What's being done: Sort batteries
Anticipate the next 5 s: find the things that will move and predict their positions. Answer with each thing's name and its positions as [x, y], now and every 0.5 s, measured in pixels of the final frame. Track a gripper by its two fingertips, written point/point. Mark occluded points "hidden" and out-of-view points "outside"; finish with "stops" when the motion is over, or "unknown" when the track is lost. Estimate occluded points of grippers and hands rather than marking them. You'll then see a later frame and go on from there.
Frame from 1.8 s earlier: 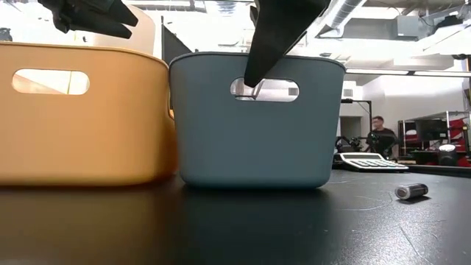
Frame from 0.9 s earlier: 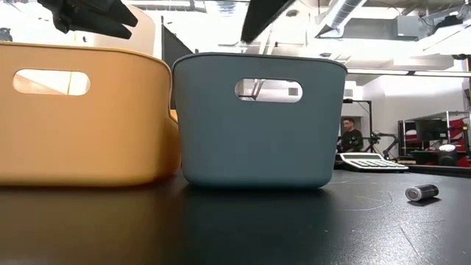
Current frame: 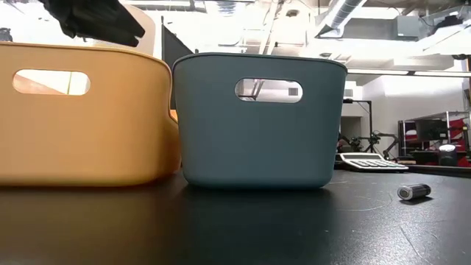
black and silver battery: [414, 191] [422, 193] [422, 193] [432, 195] [445, 199] [458, 202] hidden hidden hidden hidden hidden
left gripper: [144, 34]/[137, 43] [147, 26]/[141, 38] [147, 26]/[141, 38] [147, 27]/[141, 38] [147, 27]/[141, 38] [147, 27]/[141, 38] [147, 28]/[141, 39] [147, 28]/[141, 39] [146, 26]/[140, 39] [143, 21]/[140, 36] [142, 18]/[140, 35]
right gripper: outside [470, 151]/[421, 149] [461, 186]/[410, 175] [461, 197]/[422, 187] [464, 203]/[439, 195] [467, 208]/[456, 203] [468, 190]/[462, 186] [470, 172]/[468, 169] [470, 160]/[470, 159] outside outside

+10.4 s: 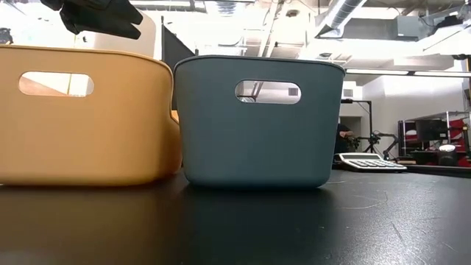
black and silver battery: hidden hidden hidden hidden hidden [351, 172] [289, 82] [278, 1] hidden hidden hidden
left gripper: [142, 20]/[140, 35] [142, 20]/[140, 35] [139, 18]/[138, 35] [133, 26]/[133, 41] [128, 33]/[129, 48] [123, 39]/[125, 53] [124, 37]/[127, 52] [127, 30]/[130, 47] [128, 28]/[131, 44] [135, 19]/[139, 23] [132, 12]/[136, 8]
right gripper: outside outside outside outside outside [346, 192]/[333, 177] [278, 92]/[281, 86] [267, 6]/[273, 6] [254, 22]/[262, 22] outside outside

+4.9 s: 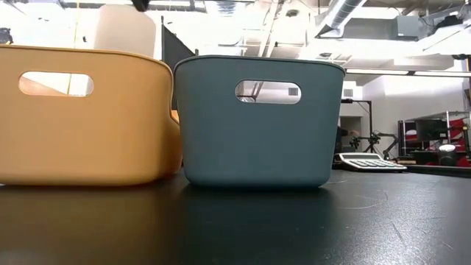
left gripper: [141, 11]/[145, 6] [94, 18]/[99, 15] [110, 25]/[107, 26] [112, 35]/[110, 36] [107, 49]/[105, 50] stops
right gripper: outside outside [392, 22]/[395, 24] [371, 34]/[374, 36] [363, 53]/[366, 54] [368, 72]/[371, 71] [372, 90]/[376, 87] [376, 106]/[380, 101] [377, 111]/[380, 103] stops

